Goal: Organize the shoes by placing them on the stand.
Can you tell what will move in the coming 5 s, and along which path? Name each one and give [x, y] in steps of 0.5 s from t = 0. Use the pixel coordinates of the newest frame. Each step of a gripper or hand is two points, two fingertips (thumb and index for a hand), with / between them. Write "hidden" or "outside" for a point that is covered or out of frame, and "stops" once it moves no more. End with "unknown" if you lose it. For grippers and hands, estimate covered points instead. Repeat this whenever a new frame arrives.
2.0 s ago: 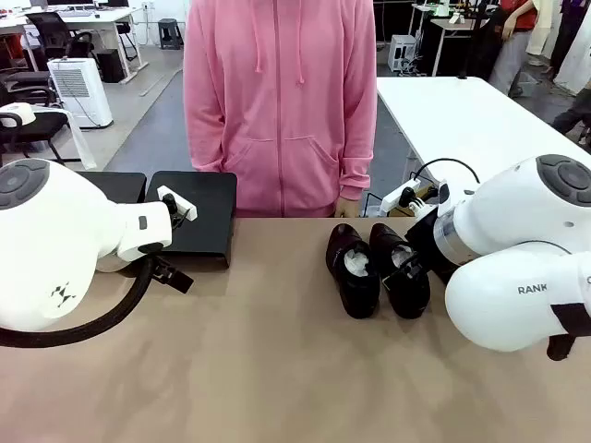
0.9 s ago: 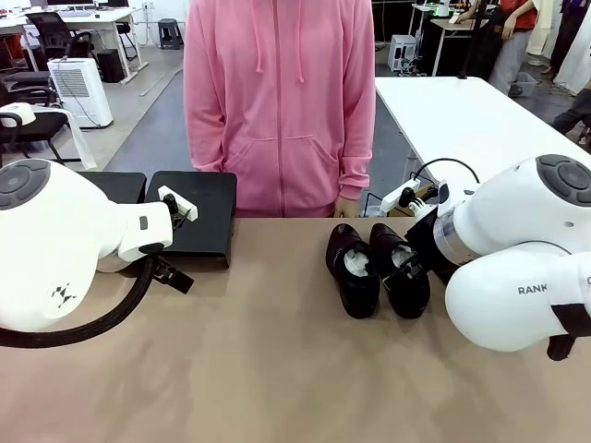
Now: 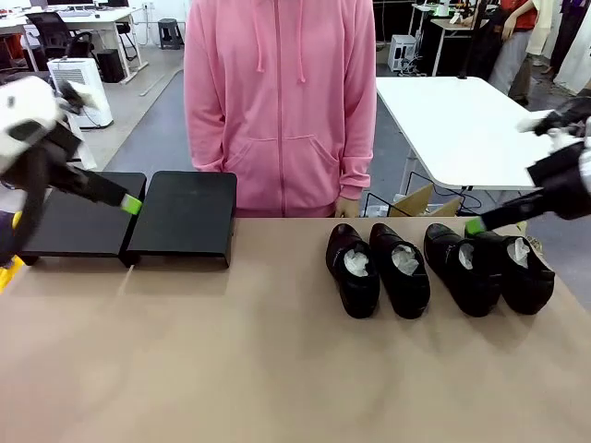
black leather shoe with buckle: [353, 270] [353, 270] [349, 264] [345, 258] [327, 202] [305, 150] [304, 134] [304, 118] [308, 114] [313, 114] [318, 113]
hand on the right: [337, 218]/[345, 226] [336, 217]/[344, 223] [328, 226]/[354, 233] [320, 234]/[364, 242] [311, 171]/[334, 182] [311, 123]/[325, 155] [319, 117]/[318, 145] [326, 111]/[311, 136] [331, 110]/[311, 134] [335, 110]/[312, 134] [339, 111]/[314, 135]
robot's left gripper: [138, 211]/[103, 198] [104, 198]/[82, 193] [102, 204]/[79, 202] stops
robot's right gripper: [498, 214]/[466, 225] [555, 224]/[531, 230] [559, 224]/[535, 228] [562, 224]/[537, 229] [561, 221]/[532, 226] [550, 215]/[510, 228] [537, 226]/[509, 234] [517, 246]/[489, 250] [499, 259]/[472, 261] [494, 267]/[468, 268] [486, 269]/[473, 269]

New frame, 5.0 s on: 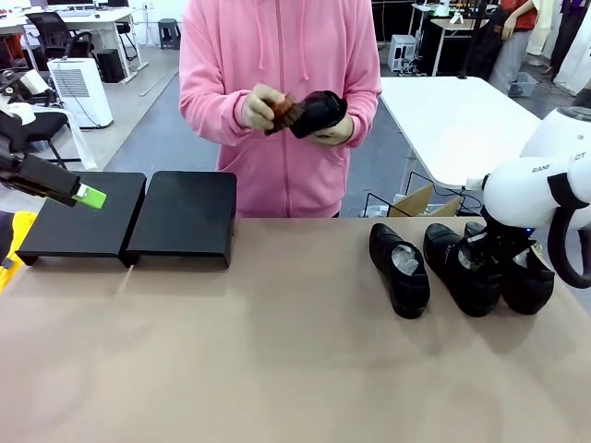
black leather shoe with buckle: [318, 113] [317, 117] [309, 117] [308, 115] [306, 117] [309, 141] [305, 146] [304, 149] [302, 152] [303, 157] [305, 152]
black leather shoe: [464, 270] [466, 264] [479, 237] [489, 237] [463, 241] [375, 272] [320, 327] [310, 335] [299, 342] stops
brown wooden shoe brush: [282, 113] [298, 101] [284, 109] [289, 98] [281, 100] [271, 127] [281, 135] [283, 136] [285, 137] [296, 143] [283, 132]
hand on the left: [280, 94]/[283, 101] [299, 82]/[306, 86] [284, 89]/[288, 95] [289, 79]/[294, 85] [277, 83]/[282, 94] [277, 111]/[281, 125] [287, 116]/[292, 128] [289, 117]/[295, 128] [292, 118]/[297, 128] [305, 124]/[311, 135] [287, 116]/[290, 132]
hand on the right: [339, 111]/[314, 135] [339, 112]/[313, 140] [334, 111]/[311, 136] [331, 110]/[314, 132] [329, 111]/[320, 130] [326, 119]/[328, 141] [322, 121]/[322, 143] [321, 124]/[325, 147] [320, 126]/[329, 150] stops
robot's right gripper: [486, 269]/[473, 269] [483, 269]/[481, 269] [505, 233]/[503, 233] [512, 240]/[510, 240] [493, 232]/[490, 231] [394, 279]/[391, 279] [339, 327]/[337, 327] [321, 348]/[315, 347] [337, 337]/[305, 330] [360, 327]/[311, 318] [358, 331]/[309, 322]

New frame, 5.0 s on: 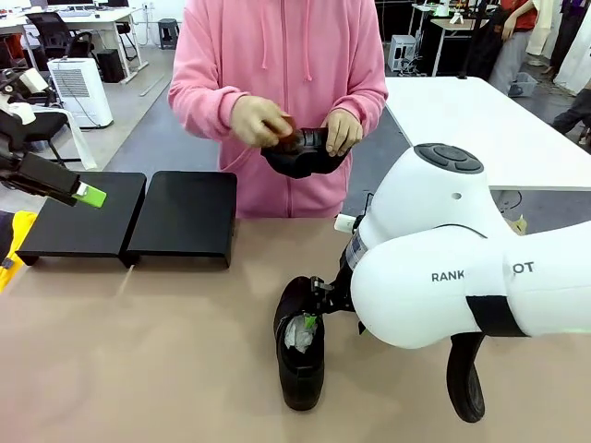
black leather shoe with buckle: [305, 152] [309, 134] [315, 125] [317, 122] [321, 114] [329, 109] [333, 108] [335, 108] [338, 109] [343, 114] [340, 116]
black leather shoe: [299, 342] [299, 342] [299, 342] [299, 342] [299, 342] [299, 342] [299, 342] [299, 342] [299, 342] [300, 342] [285, 329]
brown wooden shoe brush: [283, 132] [287, 117] [291, 108] [296, 102] [300, 95] [305, 92] [306, 92] [305, 92] [306, 92] [312, 92] [316, 96]
hand on the left: [287, 116]/[290, 132] [285, 102]/[289, 111] [287, 91]/[292, 96] [295, 83]/[301, 86] [299, 76]/[306, 77] [307, 74]/[316, 75] [311, 72]/[320, 74] [310, 70]/[319, 73] [311, 69]/[320, 73] [320, 70]/[328, 75] [324, 74]/[333, 79]
hand on the right: [324, 126]/[329, 151] [329, 114]/[325, 149] [338, 108]/[327, 146] [342, 108]/[326, 143] [347, 104]/[329, 140] [353, 107]/[334, 139] [354, 111]/[328, 136] [352, 113]/[314, 131] [351, 115]/[306, 129] [356, 117]/[321, 141] [367, 125]/[338, 149]
robot's left gripper: [100, 202]/[78, 200] [133, 210]/[109, 203] [240, 264]/[199, 250] [316, 336]/[262, 317] [344, 347]/[289, 331] [352, 346]/[297, 336] [363, 365]/[309, 357] [348, 353]/[311, 349] [334, 350]/[318, 349] [324, 348]/[321, 347] [321, 338]/[318, 337]
robot's right gripper: [358, 331]/[309, 322] [414, 309]/[364, 291] [531, 276]/[483, 242] [566, 301]/[519, 263] [564, 297]/[516, 259] stops

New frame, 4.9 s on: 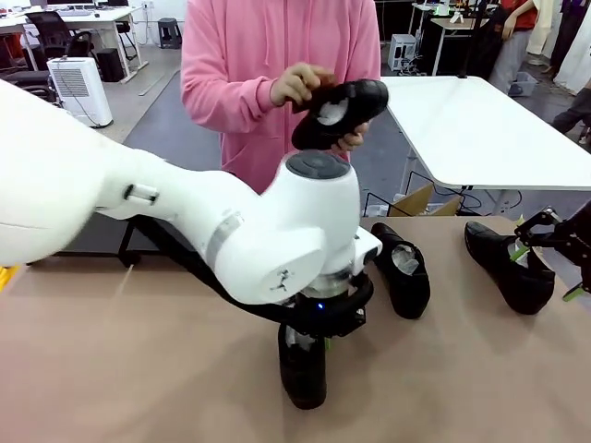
black leather shoe with buckle: [339, 114] [346, 120] [355, 127] [354, 130] [354, 127] [355, 125] [357, 129] [358, 133] [356, 127] [355, 120] [368, 125]
black leather shoe: [301, 340] [220, 284] [142, 221] [160, 191] [157, 193] [154, 196] [153, 198] [156, 201] stops
brown wooden shoe brush: [316, 93] [317, 107] [312, 113] [319, 103] [319, 108] [319, 113] [320, 111] [324, 109] [322, 110] [316, 111] [299, 113]
hand on the left: [323, 70]/[332, 75] [327, 89]/[335, 94] [322, 92]/[331, 98] [324, 87]/[332, 90] [326, 90]/[335, 93] [329, 94]/[338, 97] [328, 92]/[337, 95] [325, 90]/[334, 93] [319, 94]/[327, 97] [313, 96]/[320, 104] [306, 101]/[315, 112]
hand on the right: [365, 125]/[336, 148] [377, 126]/[345, 152] [379, 138]/[344, 157] [369, 125]/[326, 157] [373, 130]/[338, 156] [376, 135]/[349, 155] [377, 122]/[346, 155] [377, 104]/[335, 149] [373, 100]/[330, 142] [364, 100]/[330, 141] [354, 104]/[337, 145]
robot's left gripper: [327, 344]/[324, 344] [249, 285]/[246, 285] [157, 222]/[154, 222] [173, 195]/[171, 195] [162, 196]/[160, 195] [163, 198]/[161, 198] [166, 203]/[164, 202] [172, 201]/[159, 199] [177, 192]/[146, 191] [169, 187]/[137, 189] [173, 189]/[141, 191]

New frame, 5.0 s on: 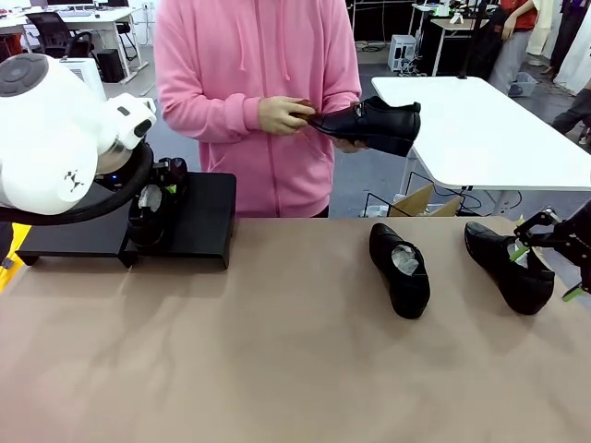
black leather shoe with buckle: [368, 125] [346, 130] [344, 149] [347, 234] [351, 271] stops
black leather shoe with buckle: [400, 270] [400, 270] [400, 270] [400, 270] [400, 270] [400, 270] [400, 270] [400, 270] [400, 270] [400, 270] [394, 207]
brown wooden shoe brush: [299, 113] [250, 139] [260, 147] [263, 151] [267, 152] [267, 151] [262, 150] [257, 150] [262, 152] [267, 149] [272, 150]
hand on the left: [306, 101]/[315, 112] [252, 126]/[256, 144] [262, 134]/[265, 153] [268, 138]/[266, 158] [271, 139]/[269, 160] [271, 138]/[270, 159] [265, 137]/[267, 158] [259, 137]/[263, 158] [265, 139]/[267, 161] [271, 137]/[269, 158] [276, 138]/[275, 159]
hand on the right: [354, 104]/[337, 145] [333, 110]/[325, 145] [328, 127]/[349, 146] [334, 210]/[365, 224] [339, 246]/[373, 256] [340, 242]/[368, 249] [334, 225]/[352, 230] [329, 209]/[336, 211] [364, 198]/[372, 201] [375, 239]/[416, 249] [375, 183]/[410, 196]
robot's left gripper: [173, 189]/[141, 191] [145, 153]/[108, 164] [181, 190]/[149, 208] [131, 233]/[103, 254] stops
robot's right gripper: [563, 297]/[516, 259] [563, 297]/[516, 259] [576, 287]/[526, 251] [556, 272]/[506, 242] [504, 263]/[459, 243] [539, 267]/[492, 250] [589, 269]/[537, 258] [589, 270]/[538, 259] [586, 260]/[534, 254] [571, 243]/[525, 249] [575, 242]/[529, 247]

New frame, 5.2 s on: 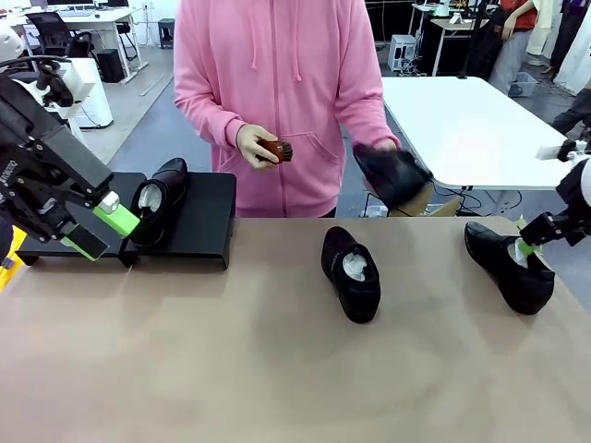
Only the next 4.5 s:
black leather shoe with buckle: [392, 175] [322, 129] [312, 128] [307, 128] [313, 123] [320, 117] [327, 113] [328, 117] [320, 117] [319, 112]
black leather shoe: [511, 268] [511, 268] [511, 268] [511, 268] [511, 267] [511, 266] [516, 258] [533, 231] [530, 241] [475, 253]
brown wooden shoe brush: [274, 151] [256, 150] [251, 142] [270, 118] [298, 105] [297, 107] [300, 107] [312, 101] [308, 99] [304, 92]
hand on the left: [277, 139]/[278, 161] [258, 138]/[260, 160] [252, 129]/[254, 149] [273, 103]/[275, 114] [302, 87]/[308, 88] [299, 88]/[305, 90] [301, 87]/[307, 89] [316, 80]/[325, 81] [315, 77]/[323, 80] [305, 71]/[313, 77]
hand on the right: [374, 150]/[403, 163] [317, 109]/[334, 138] [315, 109]/[323, 142] [323, 111]/[316, 147] [336, 111]/[318, 145] [344, 110]/[321, 139] [351, 110]/[325, 136] [353, 112]/[329, 141] [348, 110]/[325, 139] [345, 108]/[330, 128]
robot's right gripper: [569, 243]/[524, 249] [533, 247]/[493, 256] [518, 259]/[482, 269] [515, 267]/[480, 276] [507, 274]/[488, 279] [502, 275]/[499, 276] [505, 270]/[502, 270] [523, 237]/[520, 238] [521, 248]/[518, 248] [467, 255]/[464, 255]

